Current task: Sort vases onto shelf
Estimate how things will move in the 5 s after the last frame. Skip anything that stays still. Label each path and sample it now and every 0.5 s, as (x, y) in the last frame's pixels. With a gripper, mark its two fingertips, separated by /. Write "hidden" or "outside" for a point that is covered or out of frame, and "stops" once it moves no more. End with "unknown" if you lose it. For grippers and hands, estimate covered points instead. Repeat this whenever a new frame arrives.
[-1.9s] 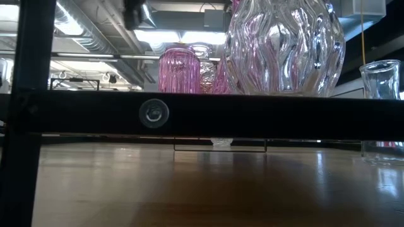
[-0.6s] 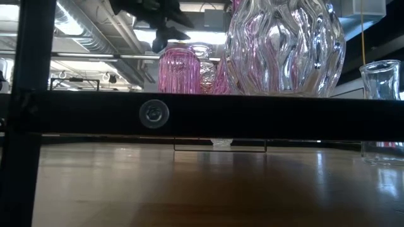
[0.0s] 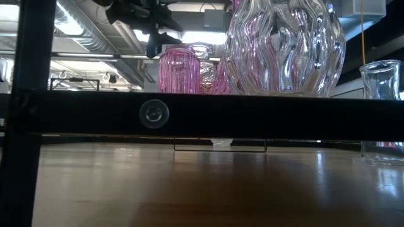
robot's left gripper: (181, 41)/(183, 31) (181, 39)/(183, 28) (183, 37)/(184, 26) (184, 35)/(184, 23) (185, 32)/(185, 20) (184, 29)/(183, 16) (180, 27)/(179, 14) (175, 31)/(174, 18) (176, 33)/(174, 20) stops
robot's right gripper: (229, 46)/(233, 52) (224, 67)/(230, 70) (222, 77)/(237, 84) (219, 93)/(234, 99) (222, 97)/(230, 100) (218, 105)/(225, 108) (216, 104)/(223, 107) (213, 100)/(220, 104) (218, 96)/(224, 100) (218, 106)/(224, 109) (218, 111)/(223, 113)

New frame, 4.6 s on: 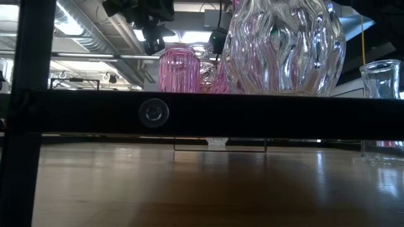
patterned crystal vase: (217, 125) (216, 122) (214, 119) hidden hidden hidden hidden (330, 5) (336, 2) (348, 0) (358, 10)
robot's left gripper: (174, 34)/(173, 21) (174, 34)/(173, 21) (173, 35)/(171, 22) (173, 39)/(172, 27) (172, 43)/(173, 30) (174, 40)/(176, 26) (178, 39)/(180, 26) (178, 39)/(180, 26) (178, 36)/(179, 22) (158, 23)/(159, 9) outside
robot's right gripper: (219, 106)/(225, 109) (217, 112)/(220, 114) (216, 110)/(217, 111) (217, 82)/(218, 83) (225, 46)/(226, 47) (264, 23)/(265, 24) (289, 16)/(289, 17) outside outside outside outside

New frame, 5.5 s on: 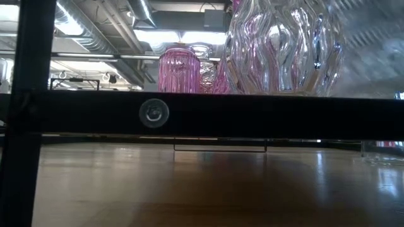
wavy clear glass vase: (285, 41) (271, 41) (222, 41) (188, 41) (164, 41) (159, 41) stops
patterned crystal vase: (369, 35) (372, 32) (350, 22) (337, 28) (316, 32) (310, 32) (330, 34) (325, 40) (326, 33) (319, 40) (313, 41)

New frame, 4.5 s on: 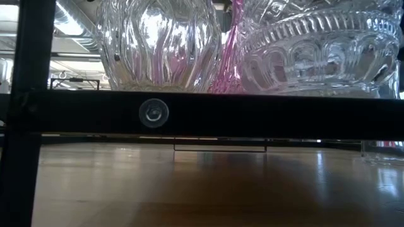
patterned crystal vase: (319, 40) (313, 41) (307, 41) stops
smooth clear glass vase: (383, 112) (383, 112) (383, 112) (383, 112) (383, 112) (383, 112) (383, 111) (384, 101) (385, 71) (385, 32) (384, 16)
robot's right gripper: outside outside outside outside (351, 11)/(365, 17) (388, 49)/outside (378, 80)/(397, 81) (393, 85)/(395, 85) (401, 2)/(402, 3) outside outside

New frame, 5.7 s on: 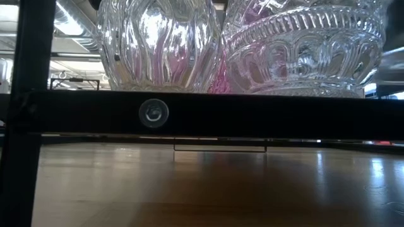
smooth clear glass vase: (383, 25) (384, 33) (385, 41) (385, 47) stops

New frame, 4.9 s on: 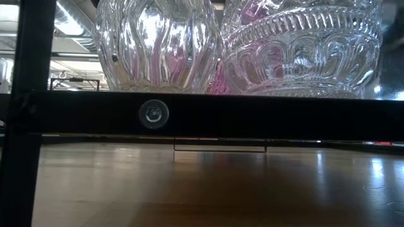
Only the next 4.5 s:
robot's right gripper: outside outside outside outside (330, 11)/(330, 11) (308, 32)/(308, 32) (312, 31)/(314, 34) (308, 30)/(311, 34) (305, 28)/(309, 33) (302, 22)/(314, 37)

